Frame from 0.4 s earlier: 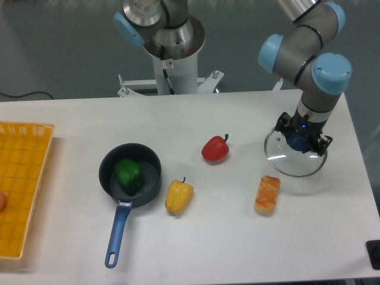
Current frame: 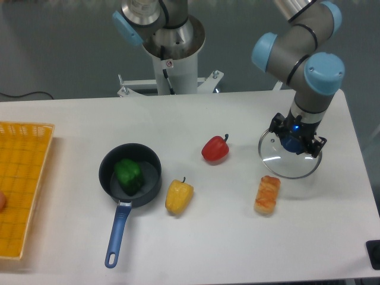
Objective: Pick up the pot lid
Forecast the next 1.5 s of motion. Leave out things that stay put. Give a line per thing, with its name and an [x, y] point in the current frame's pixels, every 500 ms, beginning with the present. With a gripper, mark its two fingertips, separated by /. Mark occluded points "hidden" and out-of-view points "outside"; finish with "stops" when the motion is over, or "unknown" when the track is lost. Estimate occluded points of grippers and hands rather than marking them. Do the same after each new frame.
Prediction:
glass pot lid with blue knob: [290, 153] [268, 156] [263, 157] [258, 157]
black robot gripper: [282, 140]/[305, 150] [260, 143]/[283, 153] [255, 144]/[278, 153] [249, 144]/[273, 153]

